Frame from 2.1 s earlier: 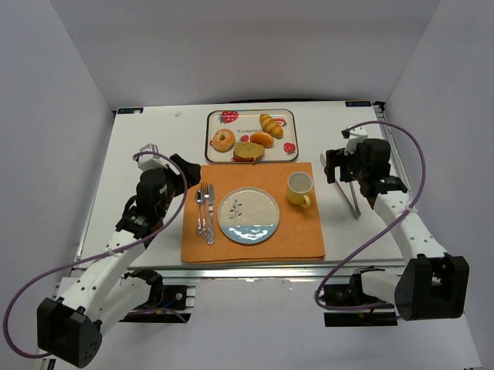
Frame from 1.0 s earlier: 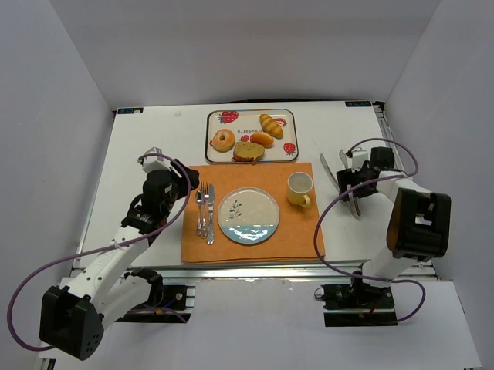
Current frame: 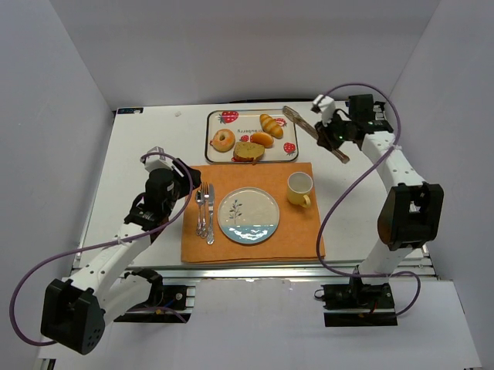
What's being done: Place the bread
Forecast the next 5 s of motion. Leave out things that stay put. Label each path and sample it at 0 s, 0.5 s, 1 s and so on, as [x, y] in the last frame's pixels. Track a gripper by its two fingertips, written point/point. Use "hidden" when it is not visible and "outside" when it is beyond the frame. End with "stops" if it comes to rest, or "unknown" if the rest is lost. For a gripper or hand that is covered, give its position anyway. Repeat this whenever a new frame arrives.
metal tongs: [314, 133] [272, 146] [268, 152] [268, 153] [268, 154] [272, 165] [285, 206] [284, 194] [284, 141] [287, 136] [291, 136]
slice of bread: [249, 152] [249, 152] [249, 152] [249, 152] [249, 151] [241, 165] [248, 206] [249, 211] stops
robot's right gripper: [318, 144]/[322, 139] [278, 150]/[281, 143] [271, 158]/[275, 148] [273, 160]/[276, 150] [274, 157]/[276, 153] [279, 168]/[280, 164] [292, 210]/[292, 205] [289, 215]/[289, 205] [285, 145]/[288, 139] [289, 142]/[293, 135] [293, 141]/[299, 133]

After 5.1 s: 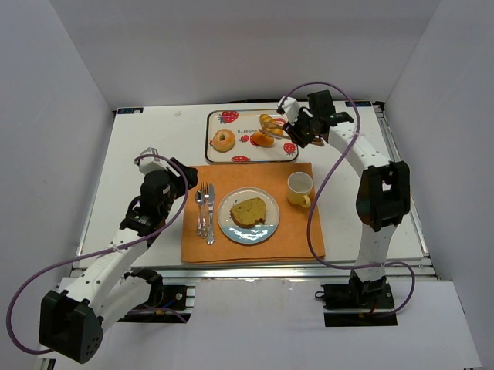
robot's right gripper: [294, 141]/[299, 133] [293, 146]/[299, 138] [293, 147]/[299, 139] [296, 145]/[303, 137] [294, 148]/[300, 140] [294, 150]/[301, 142] [298, 144]/[304, 136] [298, 147]/[305, 139] [299, 150]/[305, 142] [299, 148]/[305, 141] [300, 149]/[302, 146]

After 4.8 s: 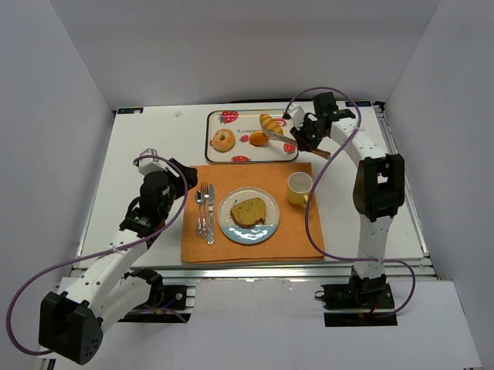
metal tongs: [295, 143] [297, 141] [298, 145] [295, 190] [298, 222] [303, 227] [303, 227] [301, 218] [298, 203] [305, 183] [353, 169]
oval orange bread roll: [259, 138] [261, 133] [258, 136] [247, 188] [247, 226] [252, 233] stops
robot's left gripper: [181, 177]/[195, 169] [181, 177]/[195, 169] [181, 177]/[195, 169] [181, 176]/[194, 168] [180, 179]/[193, 170] [180, 178]/[194, 170] [180, 178]/[193, 170] [180, 178]/[194, 170] [181, 178]/[194, 170] [185, 176]/[190, 173] [200, 179]/[205, 177]
robot's right gripper: [300, 149]/[302, 146] [301, 149]/[303, 146] [302, 148]/[305, 145] [296, 186]/[298, 182] [306, 228]/[306, 223] [310, 232]/[311, 227] [310, 233]/[310, 223] [308, 228]/[309, 217] [304, 212]/[305, 204] [309, 183]/[312, 179] [352, 177]/[355, 177]

